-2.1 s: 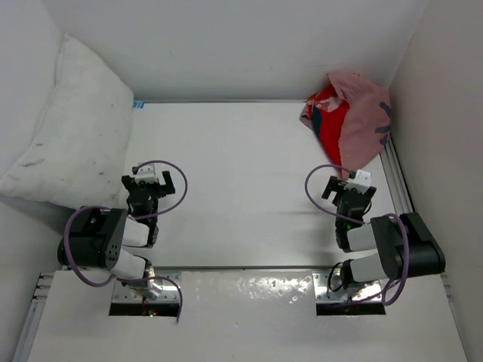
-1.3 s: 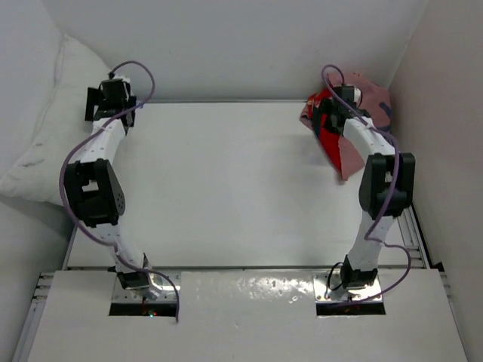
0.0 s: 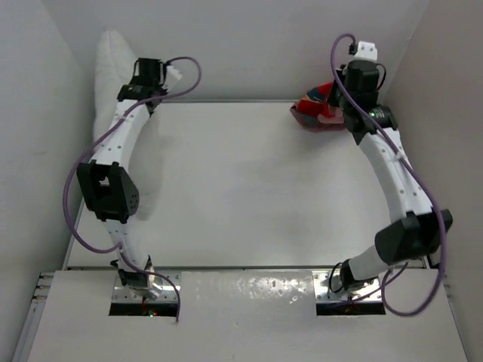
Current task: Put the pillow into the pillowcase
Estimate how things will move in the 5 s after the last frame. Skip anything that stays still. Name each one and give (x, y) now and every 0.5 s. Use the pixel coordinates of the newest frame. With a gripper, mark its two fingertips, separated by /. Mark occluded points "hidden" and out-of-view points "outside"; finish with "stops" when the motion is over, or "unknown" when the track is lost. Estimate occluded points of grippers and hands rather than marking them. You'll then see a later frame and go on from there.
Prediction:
white pillow: (127, 128) (197, 122) (174, 135) stops
pink and red pillowcase: (326, 108) (307, 115) (281, 139) (276, 150) (274, 145) (280, 137) (295, 148) (295, 163) (293, 165) (291, 161) (289, 154)
robot's left gripper: (141, 100)/(142, 101) (178, 91)/(179, 92) (162, 108)/(184, 126) (180, 104)/(201, 122) (181, 94)/(204, 113) (187, 78)/(212, 99) (179, 76)/(206, 98) (186, 83)/(211, 106) (191, 91)/(216, 113) (200, 102)/(222, 124) (236, 131)/(251, 154)
robot's right gripper: (335, 89)/(335, 90) (332, 53)/(332, 53) (274, 31)/(297, 36) (291, 148)/(315, 153) (294, 166)/(296, 166) (300, 80)/(300, 80) (291, 75)/(304, 79) (304, 136)/(309, 136) (292, 186)/(314, 179) (286, 128)/(287, 128) (329, 128)/(349, 140)

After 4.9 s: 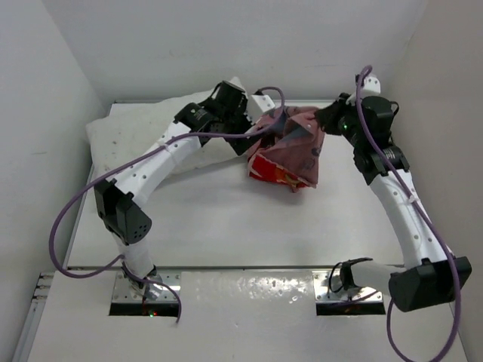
white pillow: (172, 136) (172, 136) (172, 136) (172, 136) (170, 134) (172, 135) (185, 201) (187, 202) (186, 205) (192, 202) (201, 196)
pink and red pillowcase: (288, 149) (294, 169) (293, 170) (293, 170) (295, 168) (297, 162) (308, 164) (307, 169) (307, 169) (309, 167) (311, 164)
robot's left gripper: (232, 122)/(248, 146) (235, 137)/(251, 160) (219, 133)/(237, 155) (188, 130)/(208, 151) (173, 147)/(187, 163) (176, 135)/(178, 136) (161, 162)/(167, 192) (211, 133)/(222, 158) (233, 177)/(233, 178) (255, 154)/(255, 155) (255, 170)/(255, 171)
robot's right gripper: (318, 112)/(319, 112) (327, 154)/(328, 154) (278, 177)/(296, 171) (288, 186)/(289, 186) (315, 124)/(316, 124) (323, 96)/(323, 96) (307, 90)/(307, 90) (288, 108)/(289, 108) (289, 108)/(290, 108) (282, 107)/(282, 108) (282, 108)/(282, 108)

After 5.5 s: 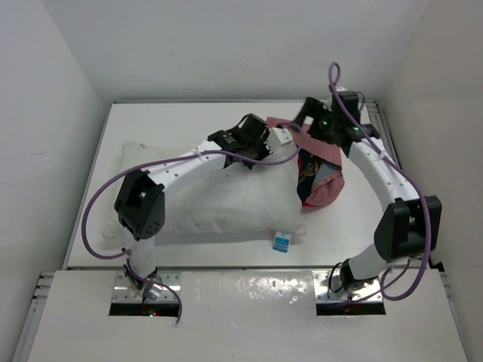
white pillow: (210, 190) (210, 188) (212, 188) (215, 188) (218, 188) (216, 182) (213, 176) (211, 171) (211, 168) (206, 166) (203, 163)
pink and red pillowcase: (313, 161) (309, 154) (310, 152) (311, 150) (312, 147) (310, 146) (308, 145) (307, 145) (303, 140) (300, 135) (298, 134)
robot's left gripper: (256, 157)/(257, 158) (253, 149)/(254, 150) (253, 149)/(254, 150) (264, 155)/(264, 156) (271, 163)/(272, 164) (248, 124)/(249, 124) (238, 114)/(258, 128) (265, 135)/(265, 138) (263, 159)/(264, 186) (263, 169)/(263, 170) (261, 164)/(261, 165)
robot's right gripper: (290, 125)/(313, 134) (320, 163)/(345, 168) (324, 154)/(327, 155) (318, 112)/(318, 112) (304, 119)/(305, 119) (295, 153)/(295, 153) (288, 165)/(312, 158) (324, 164)/(326, 165) (303, 173)/(315, 178) (293, 161)/(303, 165) (298, 157)/(299, 157)

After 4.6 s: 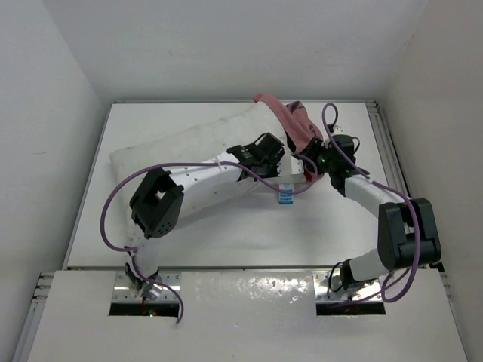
white pillow: (205, 165) (202, 162) (198, 157) (198, 157) (199, 159) (200, 161) (205, 164) (233, 189) (282, 208) (266, 211) (266, 213)
pink and red pillowcase: (299, 134) (297, 134) (293, 136) (290, 138) (289, 146) (290, 152) (292, 151) (285, 140) (259, 120) (251, 126) (249, 125)
robot's left gripper: (263, 168)/(263, 169) (260, 162)/(261, 163) (255, 138)/(256, 139) (258, 139)/(259, 141) (259, 126)/(270, 148) (226, 88)/(246, 102) (151, 107)/(168, 114) (214, 161)/(221, 171) (211, 142)/(227, 158) (199, 111)/(218, 125) (211, 126)/(212, 127)
robot's right gripper: (292, 159)/(300, 162) (304, 158)/(304, 158) (296, 164)/(296, 164) (282, 159)/(285, 158) (284, 159)/(305, 163) (288, 138)/(309, 149) (272, 132)/(289, 141) (268, 119)/(269, 120) (249, 119)/(251, 120) (239, 127)/(240, 128) (245, 119)/(265, 118)

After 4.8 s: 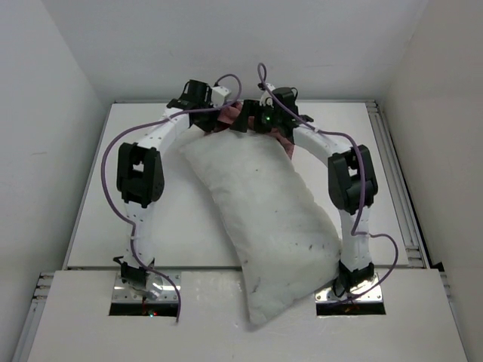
white pillow: (266, 213) (265, 213) (279, 204) (292, 195) (306, 188) (307, 189) (303, 192) (301, 192) (303, 186) (309, 177) (315, 180)
pink and red pillowcase: (251, 126) (246, 124) (245, 124) (243, 124) (239, 129) (236, 128) (232, 126) (229, 126) (230, 128) (228, 130) (232, 129)
robot's left gripper: (213, 127)/(215, 128) (207, 124)/(208, 125) (204, 132)/(205, 133) (199, 133)/(200, 134) (216, 154)/(216, 155) (207, 141)/(218, 160) (212, 116)/(224, 131) (220, 133)/(221, 134) (221, 130)/(222, 131) (234, 142)/(235, 143) (238, 160)/(241, 166)
robot's right gripper: (231, 127)/(247, 127) (246, 124)/(269, 118) (242, 158)/(244, 157) (276, 135)/(276, 135) (285, 130)/(285, 131) (269, 130)/(290, 135) (255, 138)/(278, 132) (245, 149)/(268, 142) (264, 134)/(264, 134) (271, 127)/(271, 127) (270, 128)/(272, 129)

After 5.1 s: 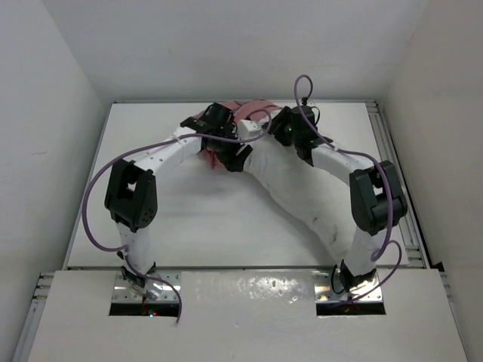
white pillow: (315, 181) (311, 176) (307, 178) (302, 187) (297, 197) (301, 198) (302, 198) (301, 197) (297, 191) (304, 175) (307, 172)
robot's left gripper: (235, 158)/(243, 170) (240, 100)/(255, 116) (250, 120)/(254, 123) (259, 120)/(260, 122) (257, 130)/(258, 131) (253, 152)/(254, 161) (215, 116)/(232, 136) (173, 154)/(191, 162) (202, 155)/(203, 155) (218, 152)/(218, 153) (237, 147)/(237, 148)
robot's right gripper: (265, 125)/(274, 132) (291, 117)/(314, 123) (284, 139)/(297, 139) (280, 142)/(281, 142) (283, 140)/(284, 141) (284, 131)/(297, 139) (285, 125)/(286, 125) (232, 179)/(250, 159) (243, 161)/(244, 160) (260, 122)/(261, 122) (260, 118)/(261, 118)

